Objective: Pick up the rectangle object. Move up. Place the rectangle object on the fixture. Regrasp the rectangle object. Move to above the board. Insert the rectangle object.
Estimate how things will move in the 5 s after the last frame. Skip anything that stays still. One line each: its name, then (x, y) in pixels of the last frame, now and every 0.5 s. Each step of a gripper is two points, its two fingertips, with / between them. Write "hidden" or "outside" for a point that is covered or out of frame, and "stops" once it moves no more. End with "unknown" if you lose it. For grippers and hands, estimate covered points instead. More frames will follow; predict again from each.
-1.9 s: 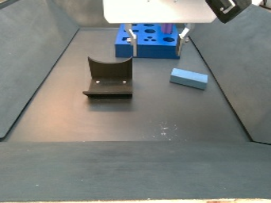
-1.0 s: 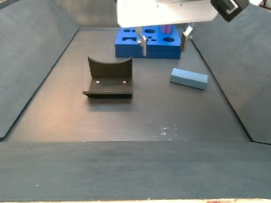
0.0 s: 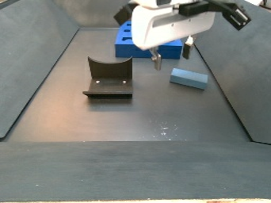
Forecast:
gripper: (159, 70)/(183, 60) (168, 74)/(188, 63) (174, 74)/(190, 63) (179, 79)/(190, 64) (183, 85)/(192, 70) (183, 88)/(192, 73) (183, 87)/(191, 72) (185, 83)/(189, 76) (185, 83)/(189, 76) (184, 83)/(188, 76) (183, 81)/(187, 75)

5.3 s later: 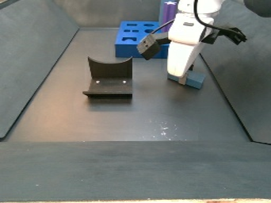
light blue rectangular block: (186, 78) (184, 76) (186, 66) (188, 56) (192, 42) (197, 25) (192, 9) (176, 0) (163, 0) (151, 0) (140, 12)
gripper: (182, 81)/(186, 75) (181, 81)/(185, 74) (183, 71)/(187, 65) (184, 60)/(188, 54) (188, 46)/(192, 39) (193, 29)/(197, 23) (183, 10)/(190, 7) outside outside (138, 2)/(153, 2) (129, 18)/(145, 17)

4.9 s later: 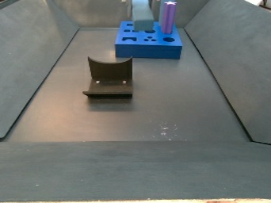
light blue rectangular block: (142, 11) (133, 20) (121, 22) (113, 26) (109, 41) (110, 66) (109, 68) (109, 71) (109, 73) stops
gripper: (131, 15)/(147, 15) (122, 25)/(139, 24) (110, 26)/(128, 25) (102, 26)/(119, 25) (102, 48)/(118, 47) (102, 69)/(116, 69) (101, 73)/(115, 73) (90, 63)/(122, 64) (85, 42)/(121, 43) (84, 19)/(121, 19) (88, 4)/(123, 3)

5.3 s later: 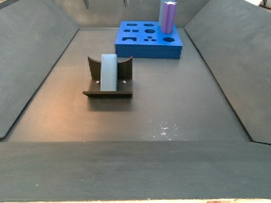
gripper: (89, 5)/(123, 4) (89, 7)/(124, 4) (89, 9)/(124, 5) (89, 10)/(125, 5) (89, 10)/(124, 5) (88, 9)/(125, 5) (88, 8)/(125, 5) (88, 6)/(126, 4) (88, 5)/(126, 2) (93, 27)/(128, 24) (96, 51)/(128, 48)

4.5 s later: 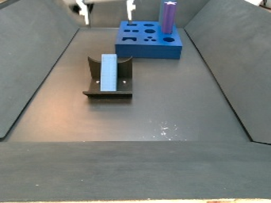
light blue rectangular block: (109, 73) (109, 73) (109, 73) (109, 69) (109, 65) (107, 35) (104, 10) (127, 2) (147, 0) stops
gripper: (93, 27)/(128, 24) (96, 51)/(128, 48) (97, 67)/(127, 65) (96, 69)/(126, 67) (103, 59)/(117, 58) (101, 32)/(115, 31) (98, 6)/(112, 5) outside outside stops

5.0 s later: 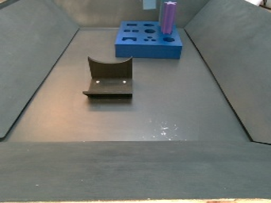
light blue rectangular block: (149, 0) (149, 0) (150, 0) (141, 0) (135, 0) (131, 3) (125, 7) (128, 9) (132, 11) stops
gripper: outside outside outside outside outside outside (119, 5)/(128, 5) (124, 6)/(133, 6) (128, 8)/(137, 8) (125, 7)/(135, 7) (125, 8)/(134, 7)

